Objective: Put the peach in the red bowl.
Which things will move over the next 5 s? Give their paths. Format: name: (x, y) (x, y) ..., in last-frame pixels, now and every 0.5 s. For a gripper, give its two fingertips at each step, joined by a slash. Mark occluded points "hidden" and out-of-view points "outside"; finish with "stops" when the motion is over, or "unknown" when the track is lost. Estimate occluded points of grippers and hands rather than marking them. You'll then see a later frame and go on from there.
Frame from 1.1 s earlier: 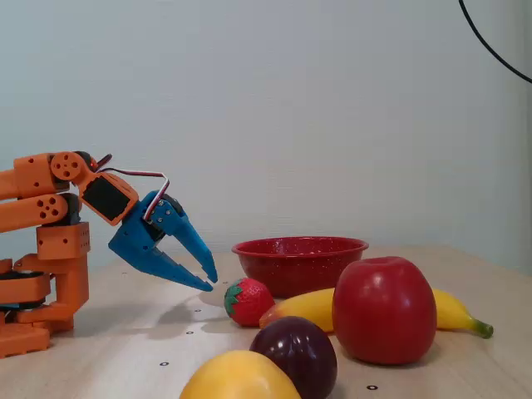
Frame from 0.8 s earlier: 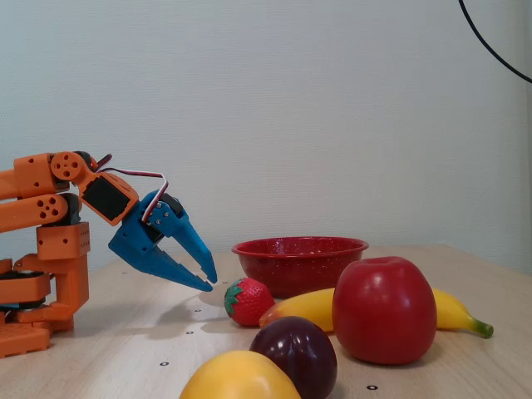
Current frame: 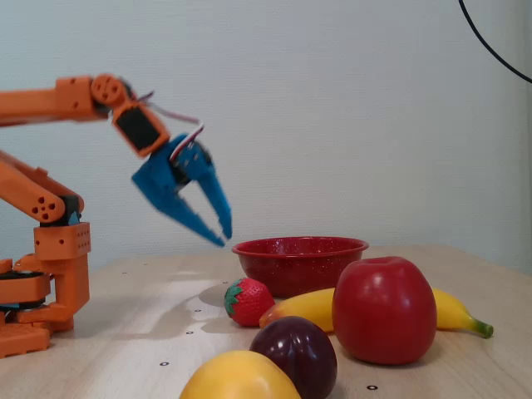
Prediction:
yellow-orange peach: (240, 397) (240, 397) (240, 397) (240, 397) (240, 397) (248, 397) (249, 397) (245, 397) (241, 397) (225, 397) (211, 397)
blue robot gripper: (223, 245)/(229, 237) (238, 178)/(247, 170) (184, 190)/(244, 170) (121, 307)/(298, 220) (114, 385)/(324, 299) (150, 397)/(364, 331) (158, 397)/(375, 347) (142, 397)/(364, 363) (126, 397)/(353, 378) (128, 397)/(335, 390) (134, 397)/(318, 397)

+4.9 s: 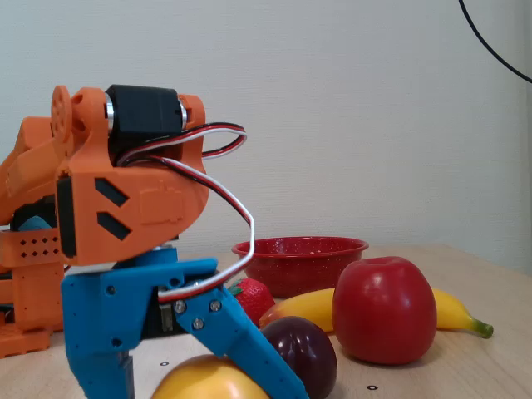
yellow-orange peach: (209, 397) (215, 397) (217, 269) (274, 87) (272, 76) (259, 144) (282, 224) (293, 256) (306, 257) (310, 258) (315, 258)
blue robot gripper: (133, 397)/(319, 397) (140, 397)/(315, 397) (155, 319)/(313, 273) (243, 141)/(341, 70) (257, 114)/(312, 59) (241, 169)/(293, 129) (260, 237)/(315, 197) (273, 251)/(320, 217) (287, 198)/(294, 191) (252, 211)/(257, 203) (235, 250)/(239, 241)

